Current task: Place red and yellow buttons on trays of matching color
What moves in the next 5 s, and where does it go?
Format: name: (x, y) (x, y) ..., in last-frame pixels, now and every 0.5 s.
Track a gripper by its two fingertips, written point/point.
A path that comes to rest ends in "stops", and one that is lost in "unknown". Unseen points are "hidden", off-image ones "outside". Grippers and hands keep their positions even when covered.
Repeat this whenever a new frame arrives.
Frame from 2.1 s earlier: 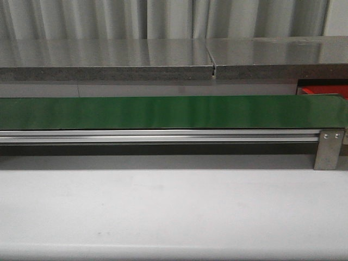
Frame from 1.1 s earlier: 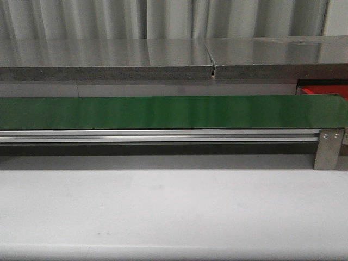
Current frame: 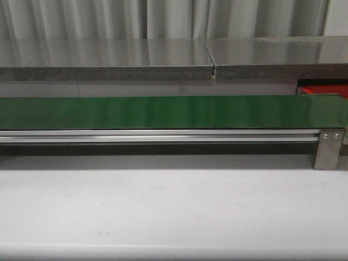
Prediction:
red push button: hidden hidden hidden hidden (2, 108) (8, 101) (23, 100) (38, 100) (55, 100) (71, 99) (88, 99)

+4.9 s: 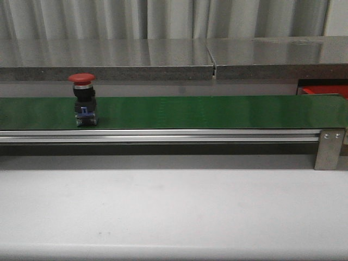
red push button: (84, 99) (102, 99) (118, 99) (135, 99) (152, 99) (168, 99) (184, 99) (201, 99) (219, 98) (237, 98) (251, 97)
yellow push button: hidden hidden (0, 113) (1, 103) (9, 98) (22, 97) (37, 96) (53, 96) (70, 96) (86, 96) (103, 95)
robot's right gripper: outside outside outside outside outside outside outside outside (257, 4)/(297, 4) (227, 59)/(263, 58) (245, 89)/(265, 88)

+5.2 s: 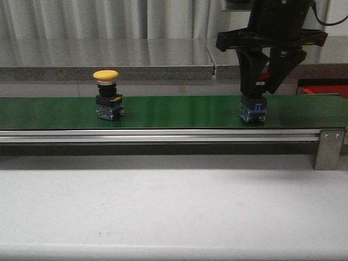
red push button: (256, 97) (275, 57) hidden hidden hidden hidden (347, 93) stops
yellow push button: (108, 95) (123, 95) (138, 95) (153, 95) (171, 95) (188, 95) (204, 95) (219, 94) (235, 94) (252, 94) (269, 94)
robot's right gripper: (245, 89)/(265, 88) (284, 33)/(304, 28) outside outside outside outside (338, 96)/outside (345, 62)/outside outside outside (337, 32)/outside

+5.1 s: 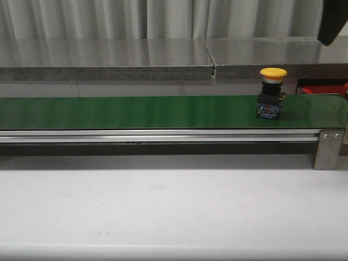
yellow push button: (271, 94) (285, 93) (299, 92) (340, 67) hidden hidden hidden hidden hidden hidden hidden
robot's right gripper: (330, 33)/outside (268, 78)/(298, 75) (278, 85)/(294, 82) (332, 54)/outside outside outside outside outside outside outside outside

